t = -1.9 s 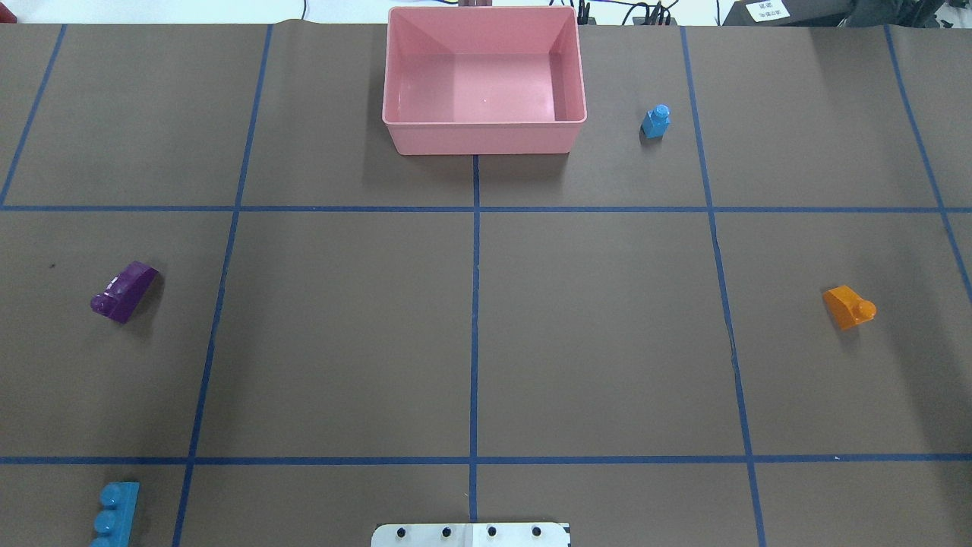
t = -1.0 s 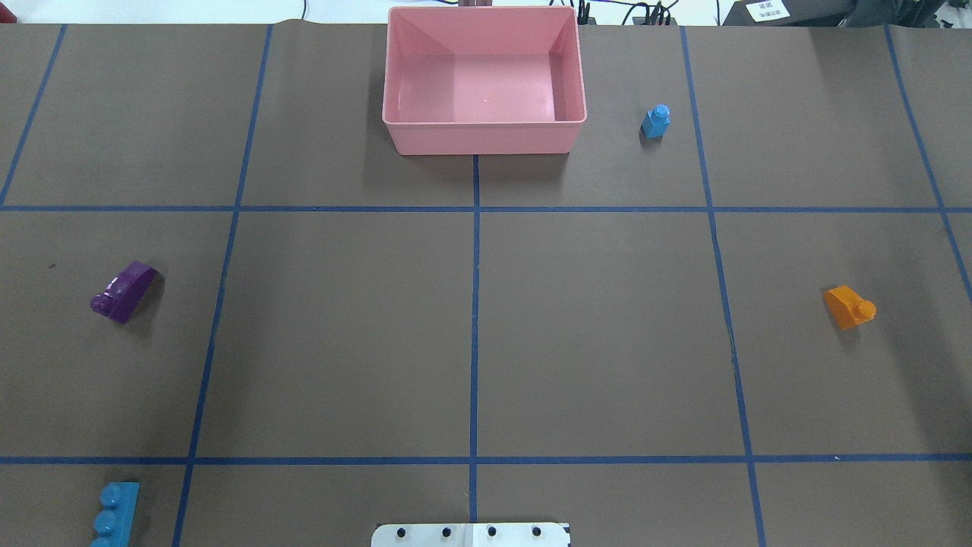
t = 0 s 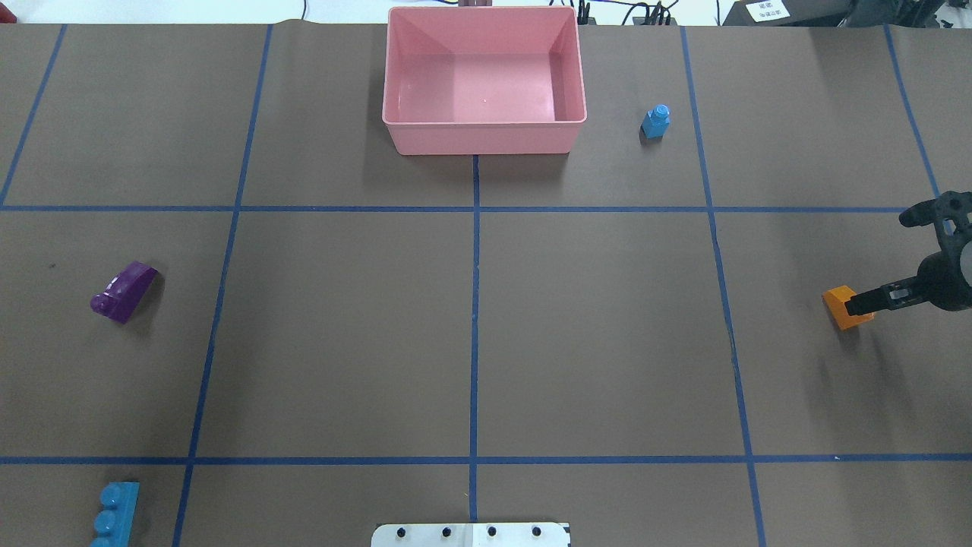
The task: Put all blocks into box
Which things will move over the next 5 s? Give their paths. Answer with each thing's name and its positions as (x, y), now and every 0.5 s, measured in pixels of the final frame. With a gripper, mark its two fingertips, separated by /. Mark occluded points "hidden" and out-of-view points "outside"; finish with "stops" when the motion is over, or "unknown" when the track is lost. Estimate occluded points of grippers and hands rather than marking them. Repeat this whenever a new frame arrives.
orange block: (849, 307) (849, 307) (847, 308) (844, 305) (799, 230) (710, 133) (617, 57) (567, 43) (550, 64) (544, 81) (525, 111)
robot's right gripper: (853, 307)/(905, 294) (835, 313)/(884, 300) (845, 313)/(865, 307) (839, 303)/(858, 297) (795, 230)/(815, 225) (707, 136)/(728, 133) (598, 47)/(620, 46) (554, 36)/(574, 36) (537, 68)/(557, 67) (527, 76)/(561, 76) (517, 55)/(571, 55)

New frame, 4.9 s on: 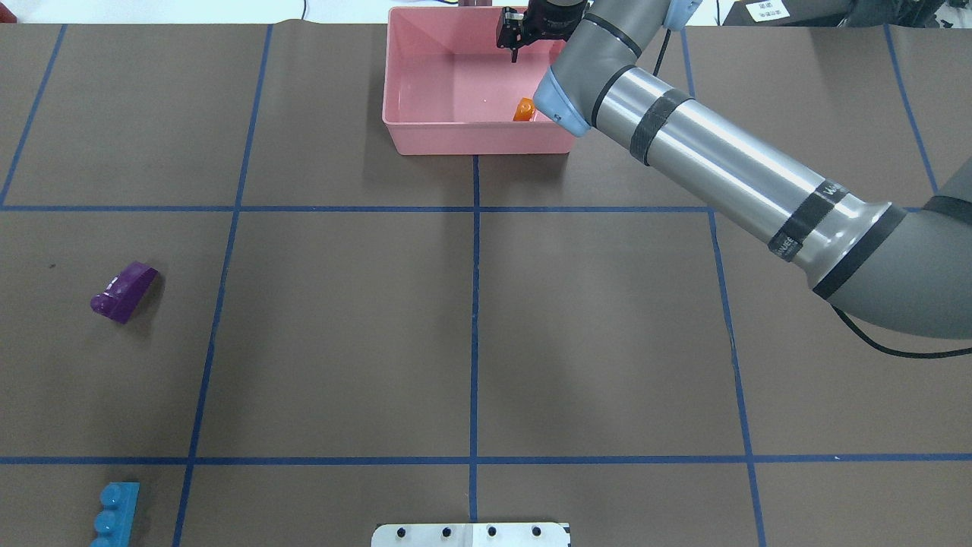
purple block: (125, 292) (125, 292) (125, 292) (125, 292) (125, 292) (129, 292) (145, 279) (214, 224) (293, 159) (350, 104) (407, 50)
robot's left gripper: outside outside (5, 235)/(50, 257) (69, 267)/(114, 294) (86, 283)/(129, 310) (105, 298)/(127, 312) (125, 288)/(142, 296) (207, 237)/(227, 238) (294, 172)/(314, 170) (359, 95)/(380, 91) (402, 58)/(422, 53)
robot's right gripper: (517, 60)/(570, 60) (537, 34)/(595, 37) (634, 77)/(691, 78) (739, 158)/(797, 153) (768, 183)/(827, 177) stops

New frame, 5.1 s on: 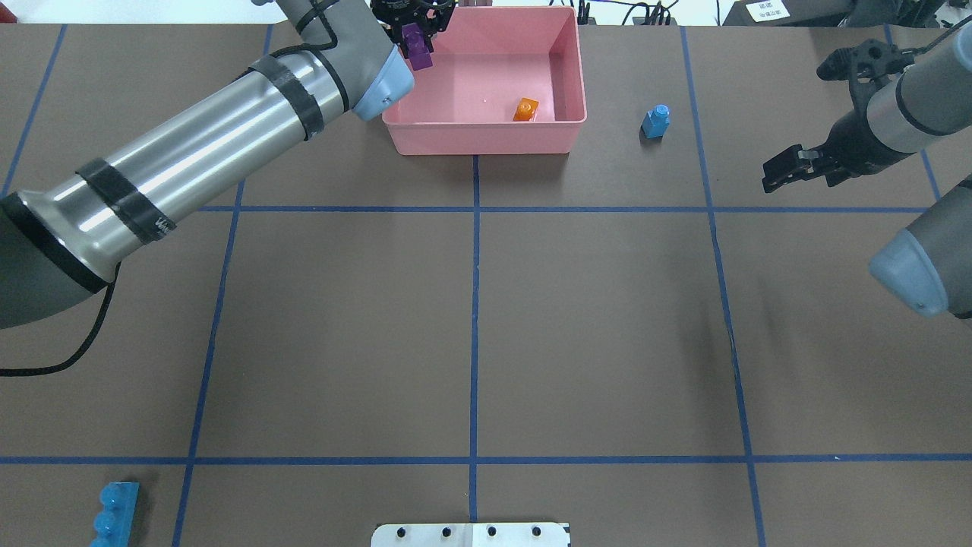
purple block: (415, 43) (423, 72) (431, 99) stops
small blue block: (655, 122) (655, 122) (655, 122) (655, 122) (655, 122) (655, 122) (655, 122) (653, 120) (655, 95) (607, 26) (548, 41)
robot's left gripper: (405, 56)/(425, 51) (417, 67)/(450, 58) (409, 80)/(464, 72) (312, 139)/(370, 141) (225, 191)/(283, 199) (222, 196)/(280, 204) (226, 196)/(283, 203) (226, 196)/(284, 203) stops
robot's right gripper: (767, 186)/(825, 180) (765, 188)/(824, 182) (753, 181)/(811, 175) (694, 135)/(748, 130) (652, 111)/(702, 105) (631, 122)/(679, 113) (632, 125)/(675, 119) (642, 122)/(663, 120) (644, 88)/(662, 87) (595, 22)/(615, 26) (498, 27)/(519, 31)

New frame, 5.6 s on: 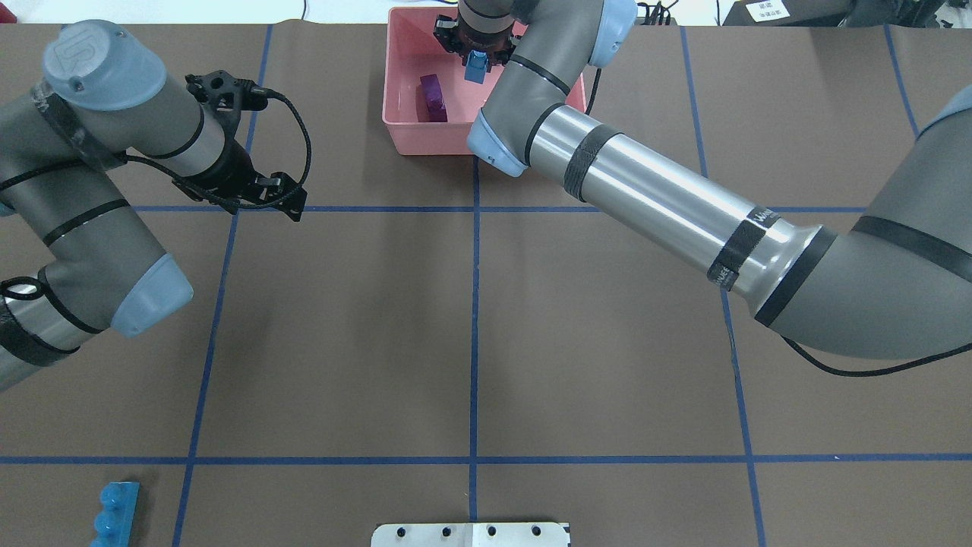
small blue block: (475, 64) hidden hidden (506, 108) stops
long blue block: (114, 520) (114, 520) (114, 520) (114, 520) (114, 520) (114, 520) (114, 520) (114, 520) (115, 520) (115, 521) (140, 481)
robot's left gripper: (239, 209)/(296, 216) (237, 213)/(295, 220) (190, 243)/(250, 251) (129, 320)/(194, 326) (105, 418)/(174, 423) (84, 479)/(156, 484) (72, 507)/(142, 516) (83, 516)/(144, 527) (95, 526)/(130, 532) (94, 527)/(125, 533) (111, 527)/(135, 531)
robot's right gripper: (464, 64)/(491, 71) (451, 59)/(504, 71) (458, 40)/(515, 51) (532, 72)/(595, 81) (666, 154)/(733, 155) (823, 231)/(896, 222) (877, 247)/(951, 235) (916, 254)/outside (924, 254)/outside stops

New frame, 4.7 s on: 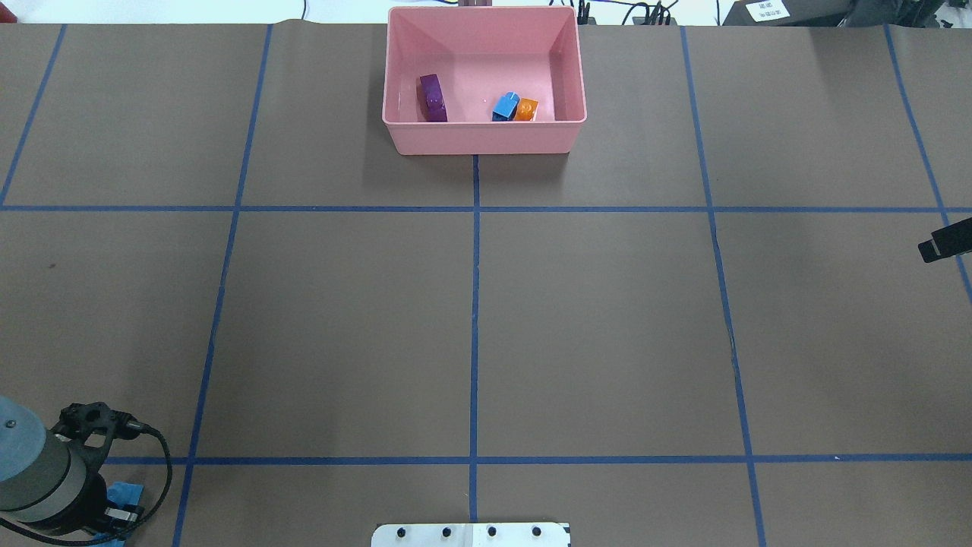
long blue block: (115, 521) (151, 462) (187, 403) (255, 305) (355, 179) (427, 99) (441, 96) (470, 90) (485, 85) stops
robot's left gripper: (98, 529)/(123, 533) (124, 520)/(148, 525) (182, 412)/(205, 413) (239, 296)/(264, 294) (344, 179)/(369, 173) (425, 72)/(447, 63) (431, 48)/(450, 38) (437, 65)/(484, 45) (370, 124)/(428, 107) (197, 208)/(259, 214) (95, 232)/(156, 249)
robot's right gripper: (926, 253)/outside (928, 254)/outside (959, 266)/outside outside outside outside outside outside outside outside outside

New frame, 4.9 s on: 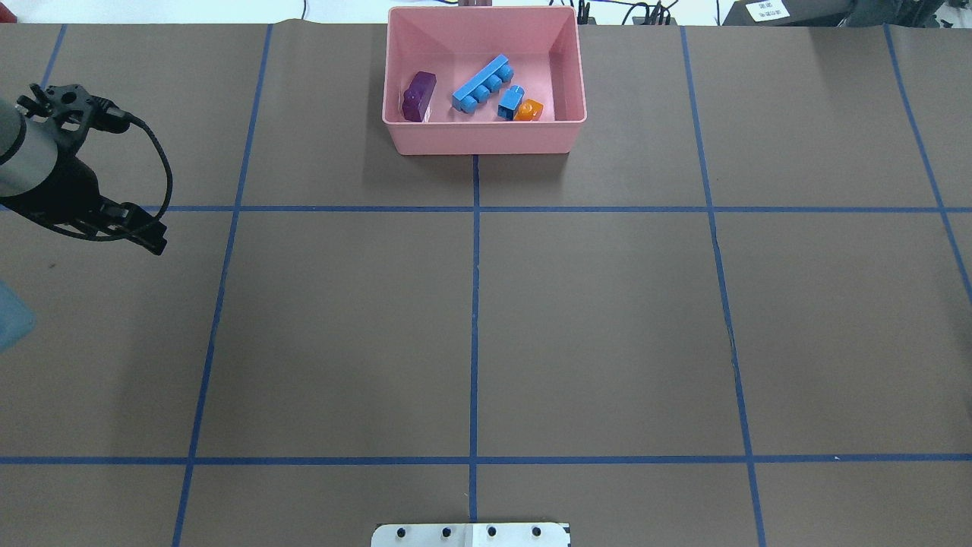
green block: hidden hidden hidden hidden hidden hidden hidden hidden (832, 165) (711, 90) (630, 52)
robot's left gripper: (99, 231)/(160, 248) (90, 232)/(151, 250) (91, 232)/(153, 250) (92, 232)/(153, 250) (93, 232)/(154, 250) (93, 232)/(154, 250) (94, 232)/(156, 248) (91, 234)/(154, 249) (81, 240)/(145, 254) stops
robot's right gripper: outside outside outside outside outside outside outside (927, 288)/(946, 288) (823, 164)/(845, 165) (687, 78)/(711, 80) (577, 40)/(599, 42)

